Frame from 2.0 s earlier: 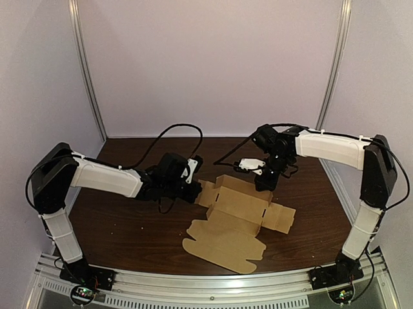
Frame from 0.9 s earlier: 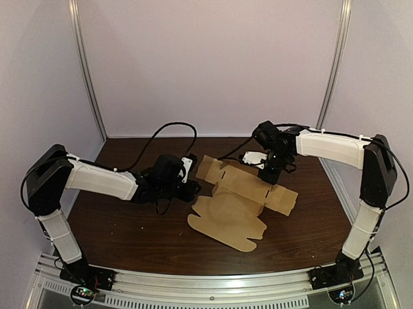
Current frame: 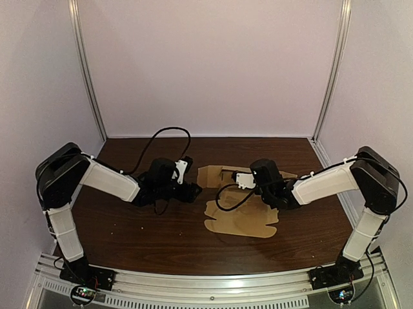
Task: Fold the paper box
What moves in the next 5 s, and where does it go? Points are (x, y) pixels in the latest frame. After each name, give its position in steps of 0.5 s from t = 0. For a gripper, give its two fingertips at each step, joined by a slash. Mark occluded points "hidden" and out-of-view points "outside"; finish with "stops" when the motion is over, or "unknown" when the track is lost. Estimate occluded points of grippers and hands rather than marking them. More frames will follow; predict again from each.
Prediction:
left gripper: (202, 188)/(201, 191) (199, 188)/(199, 190) (193, 182)/(192, 184) (208, 190)/(207, 192) (208, 191)/(207, 193) (189, 180)/(188, 182) (202, 186)/(202, 188) (215, 192)/(215, 194) (218, 194)/(217, 197) (222, 196)/(218, 204) (224, 193)/(219, 200)
right gripper: (259, 187)/(262, 185) (259, 186)/(263, 184) (259, 186)/(262, 184) (258, 183)/(262, 178) stops

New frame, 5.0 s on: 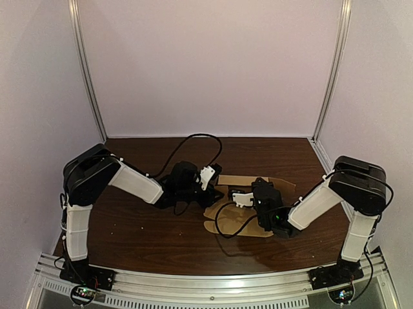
brown cardboard box: (245, 204) (244, 202) (245, 203) (248, 205) (248, 213) (250, 216) (249, 215) (248, 215) (245, 216) (242, 219) (239, 222)
left gripper: (224, 194)/(219, 200) (224, 188)/(218, 195) (227, 186)/(221, 193) (230, 184)/(225, 191) (231, 191)/(228, 195) (233, 195)/(228, 203) (236, 196)/(232, 200) (238, 192)/(234, 196) (237, 193)/(233, 196) (235, 195)/(231, 199) (233, 198)/(229, 202)
right gripper: (256, 184)/(259, 178) (254, 182)/(258, 176) (252, 186)/(255, 181) (252, 194)/(257, 194) (265, 186)/(269, 188) (260, 195)/(263, 197) (259, 198)/(262, 200) (258, 198)/(261, 200) (256, 197)/(260, 199) (254, 197)/(259, 199) (251, 196)/(258, 198)

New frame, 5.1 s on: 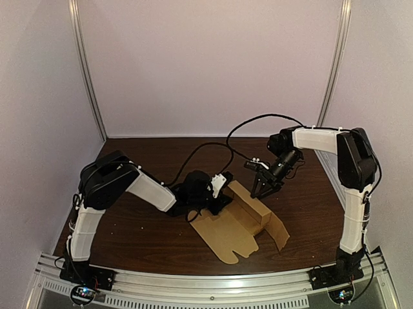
brown cardboard box: (238, 222) (238, 222) (237, 221) (236, 221) (237, 220) (235, 218) (234, 217) (234, 218) (234, 218) (232, 218) (222, 217)
left gripper: (233, 198)/(229, 202) (233, 196)/(229, 201) (233, 194)/(228, 199) (233, 191)/(228, 197) (232, 190)/(226, 197) (228, 188)/(223, 196) (224, 187)/(220, 196) (223, 187)/(218, 196) (222, 188)/(218, 196) (221, 187)/(217, 196) (211, 188)/(207, 197)
right gripper: (251, 196)/(258, 198) (251, 196)/(258, 198) (250, 196)/(257, 198) (250, 196)/(257, 198) (248, 196)/(257, 198) (244, 197)/(256, 197) (241, 191)/(253, 192) (232, 178)/(240, 181) (225, 181)/(237, 183) (224, 178)/(235, 180) (246, 178)/(251, 181)

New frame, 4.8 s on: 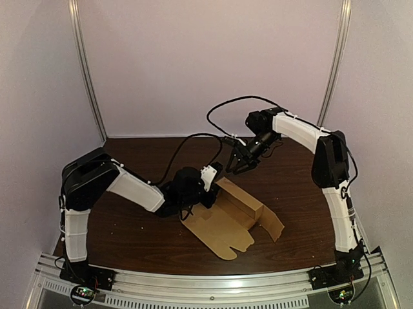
brown cardboard box: (230, 218) (210, 214) (203, 217) (203, 218) (203, 218) (201, 217) (201, 214) (201, 210) (199, 204) (192, 200) (190, 199)
left gripper: (221, 187)/(216, 196) (197, 189)/(194, 198) (178, 191)/(174, 198) (186, 192)/(182, 198) (194, 194)/(191, 198) (194, 195)/(191, 199) (195, 192)/(192, 196) (194, 189)/(192, 192) (193, 182)/(192, 185) (195, 166)/(195, 169) (187, 162)/(186, 166)
right gripper: (226, 171)/(235, 174) (271, 188)/(274, 190) (279, 194)/(281, 196) (269, 203)/(271, 205) (258, 212)/(261, 213) (247, 214)/(250, 216) (234, 208)/(237, 210) (225, 200)/(228, 202) (218, 191)/(221, 194) (214, 183)/(217, 186) (214, 182)/(217, 185)

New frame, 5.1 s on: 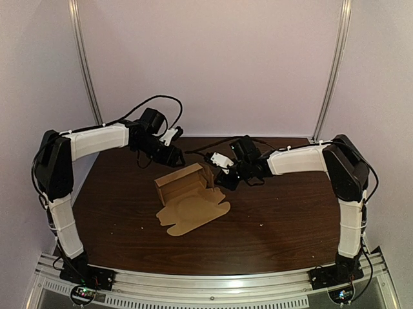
brown cardboard box: (190, 199) (190, 202) (186, 208) (183, 212) (183, 213) (185, 214) (189, 215) (195, 215) (218, 220) (252, 232) (247, 231)
left gripper: (185, 162)/(184, 165) (188, 170)/(187, 173) (189, 176)/(187, 179) (181, 181)/(179, 184) (179, 183)/(177, 185) (181, 183)/(179, 185) (183, 182)/(181, 184) (184, 176)/(181, 180) (182, 168)/(177, 174) (175, 164)/(169, 168) (173, 171)/(167, 174)
right gripper: (214, 182)/(217, 185) (209, 176)/(212, 179) (210, 188)/(213, 191) (210, 194)/(212, 197) (201, 197)/(204, 200) (194, 193)/(198, 196) (190, 188)/(194, 191) (192, 187)/(196, 189) (213, 191)/(217, 193) (245, 208)/(248, 206) (250, 215)/(252, 212)

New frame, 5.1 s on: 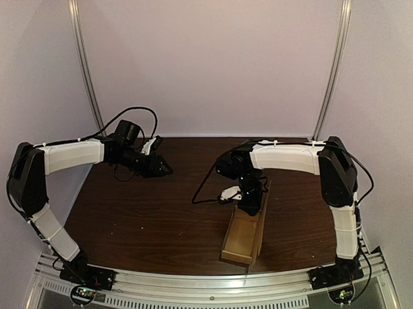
brown cardboard box: (247, 231) (247, 231) (244, 230) (240, 228) (238, 227) (241, 210) (245, 203) (250, 198) (245, 220) (239, 227) (239, 227)
left gripper: (173, 171)/(167, 175) (175, 172)/(169, 175) (175, 172)/(170, 175) (177, 172)/(171, 175) (177, 174)/(172, 177) (202, 194)/(199, 197) (213, 186)/(209, 199) (220, 186)/(216, 198) (211, 182)/(207, 190) (190, 182)/(186, 188) (190, 182)/(188, 187)
right gripper: (250, 216)/(252, 212) (250, 219)/(252, 216) (247, 219)/(249, 216) (243, 217)/(246, 213) (242, 213)/(244, 211) (241, 190)/(244, 187) (239, 183)/(242, 180) (239, 180)/(243, 177) (240, 195)/(243, 192) (238, 198)/(244, 198) (262, 176)/(279, 185)

